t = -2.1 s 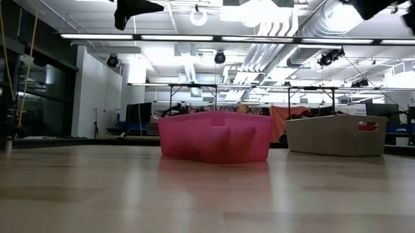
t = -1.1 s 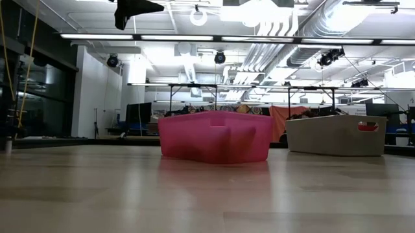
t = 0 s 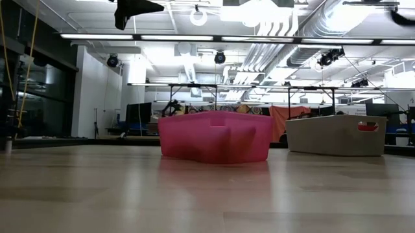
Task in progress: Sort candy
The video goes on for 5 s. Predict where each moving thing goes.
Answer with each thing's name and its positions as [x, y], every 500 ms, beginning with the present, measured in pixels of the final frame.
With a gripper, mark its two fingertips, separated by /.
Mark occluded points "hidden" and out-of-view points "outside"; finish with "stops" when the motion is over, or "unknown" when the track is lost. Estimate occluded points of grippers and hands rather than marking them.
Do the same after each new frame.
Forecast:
red wrapped candy: hidden [350, 41] hidden hidden [281, 53] [305, 76] hidden hidden hidden hidden hidden
robot's left gripper: [164, 8]/outside outside outside outside outside outside outside outside outside [124, 17]/[123, 17] [113, 39]/[113, 39]
robot's right gripper: outside [295, 24]/[295, 24] outside outside [262, 8]/[262, 8] [319, 74]/[319, 74] [311, 87]/[316, 88] [303, 58]/[312, 67] [290, 3]/[290, 4] outside outside

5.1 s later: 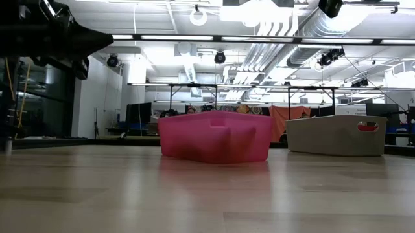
robot's left gripper: [113, 39]/[113, 39] [113, 42]/[113, 42] [113, 42]/[113, 42] [113, 42]/[113, 42] [113, 43]/[113, 43] [113, 44]/[113, 44] [109, 38]/[109, 38] [108, 36]/[108, 36] [106, 50]/[106, 50] stops
robot's right gripper: outside [324, 1]/[324, 1] [317, 12]/[317, 12] [337, 22]/[337, 22] [338, 41]/[338, 41] [332, 60]/[332, 60] [333, 54]/[333, 54] stops

